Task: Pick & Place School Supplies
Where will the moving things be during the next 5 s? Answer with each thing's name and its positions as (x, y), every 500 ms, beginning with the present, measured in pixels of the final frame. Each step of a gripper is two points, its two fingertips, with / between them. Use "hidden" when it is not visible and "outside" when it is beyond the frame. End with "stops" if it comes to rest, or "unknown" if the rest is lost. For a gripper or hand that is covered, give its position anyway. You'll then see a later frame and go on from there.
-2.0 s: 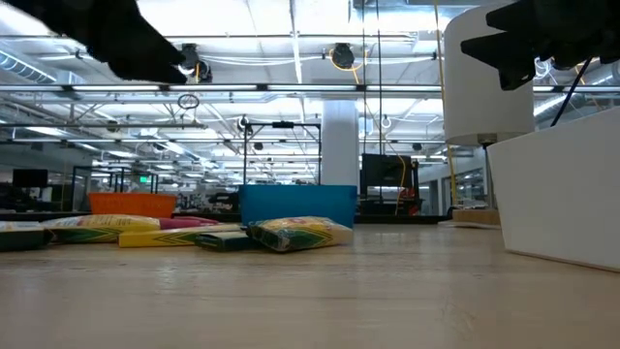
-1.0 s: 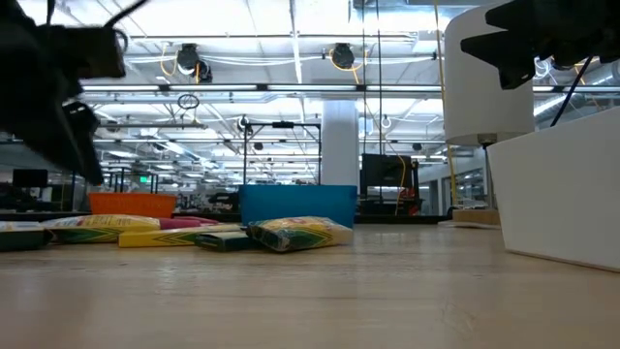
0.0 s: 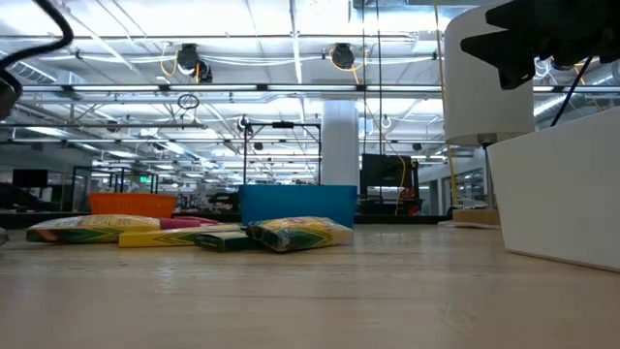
yellow and green crayon box: (1, 236) (1, 236) (2, 238) (12, 212) (111, 101) (131, 117) (151, 133) (137, 142) (130, 173) (133, 181) hidden
robot's left gripper: outside outside outside outside (95, 128)/(101, 115) (155, 142)/(169, 140) (149, 142)/(164, 144) (128, 149)/(143, 152) (127, 178)/(142, 182) (126, 185)/(142, 190) (121, 181)/(151, 192)

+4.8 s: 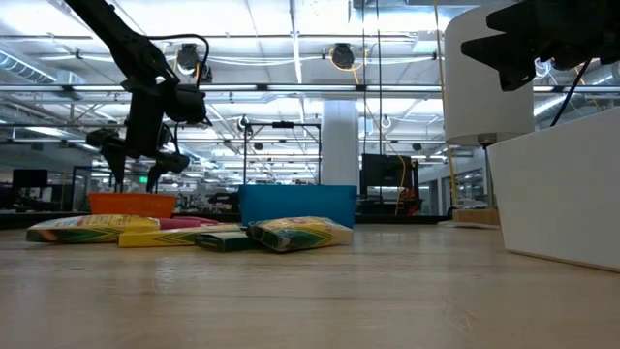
plastic-wrapped yellow Crayola pack: (94, 229) (94, 229) (94, 229) (94, 229) (94, 229) (90, 229) (79, 229) (70, 229) (73, 229) stops
robot's left gripper: (121, 183)/(148, 192) (138, 161)/(166, 169) (211, 112)/(227, 97) (196, 161)/(209, 144) (176, 214)/(175, 210) (160, 223)/(151, 222) (92, 213)/(73, 208) (76, 216)/(49, 221) (65, 236)/(33, 250) (77, 240)/(59, 244) (77, 239)/(64, 243)

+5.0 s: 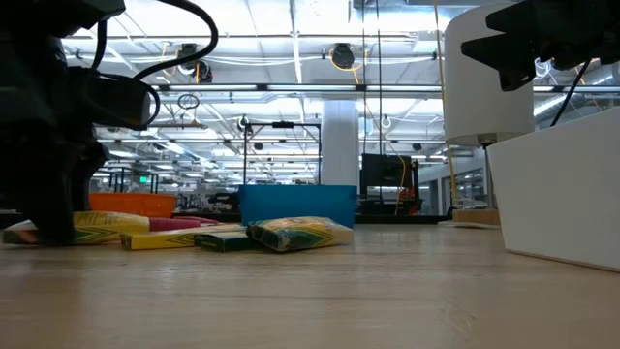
plastic-wrapped yellow Crayola pack: (77, 228) (85, 227) (129, 192) (182, 167) (225, 149) (223, 156) (194, 167) (156, 167) hidden hidden hidden
robot's left gripper: (77, 239)/(64, 243) (85, 237)/(76, 240) (130, 205)/(124, 199) (192, 161)/(196, 150) (228, 157)/(236, 151) (225, 163)/(235, 161) (189, 179)/(201, 178) (157, 174)/(169, 174) (143, 174)/(157, 174) (142, 175)/(169, 174) (194, 153)/(212, 139)

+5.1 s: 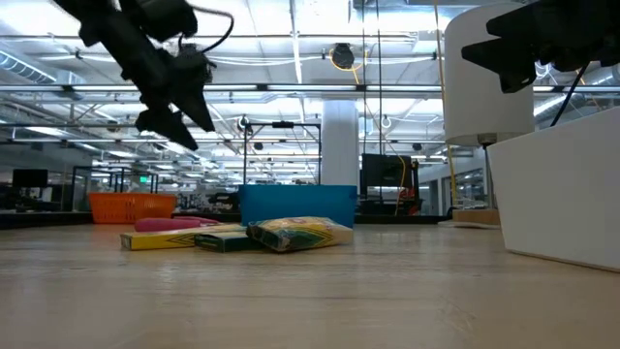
red-handled scissors: (186, 225) (186, 225) (186, 225) (185, 225) (183, 225) (180, 224) (244, 158) (282, 130) (279, 136) hidden hidden
robot's left gripper: (199, 149)/(214, 133) (177, 162)/(165, 145) (171, 212)/(158, 215) (170, 235)/(158, 245) (180, 235)/(177, 238) (183, 233)/(183, 234) (239, 165)/(241, 164) (286, 124)/(292, 121) (287, 138)/(294, 134) (292, 170)/(296, 168) (317, 146)/(319, 144)

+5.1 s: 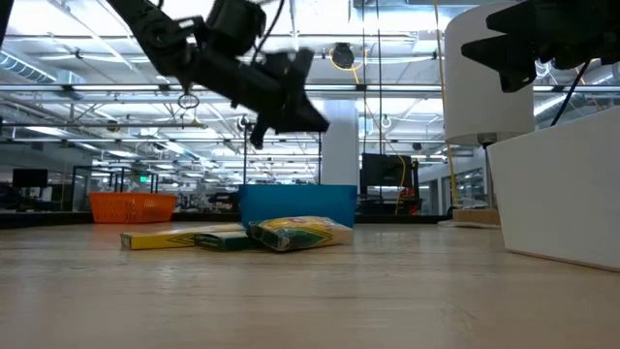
slim yellow Crayola box: (182, 238) (182, 238) (182, 238) (182, 238) (182, 238) (183, 238) (188, 231) (206, 201) (211, 147) (194, 120) (168, 125)
robot's left gripper: (327, 128)/(330, 126) (321, 128)/(337, 106) (299, 128)/(314, 120) (229, 177)/(233, 171) (186, 183)/(198, 177) (162, 238)/(171, 246) (159, 254)/(162, 264) (174, 231)/(179, 237) (203, 146)/(215, 143) (193, 115)/(208, 114) (152, 128)/(167, 133)

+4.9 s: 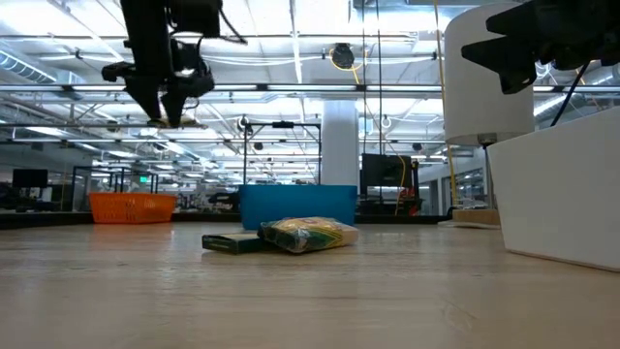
slim yellow Crayola box: (173, 123) (146, 134) (118, 169) (111, 188) hidden hidden hidden hidden hidden hidden hidden
robot's left gripper: (161, 126)/(176, 129) (131, 134)/(147, 140) (115, 172)/(131, 177) (105, 192)/(122, 197) (100, 191)/(127, 199) (123, 177)/(151, 183) (212, 113)/(231, 99) (232, 138)/(251, 113) (262, 202)/(288, 176) (272, 212)/(308, 208) (270, 227)/(308, 228)
robot's right gripper: (489, 30)/(466, 50) (489, 30)/(466, 50) (489, 33)/(467, 52) (485, 36)/(464, 54) (479, 46)/(460, 63) (479, 46)/(461, 63) (476, 47)/(458, 64) (476, 46)/(458, 64) (476, 43)/(458, 61) stops

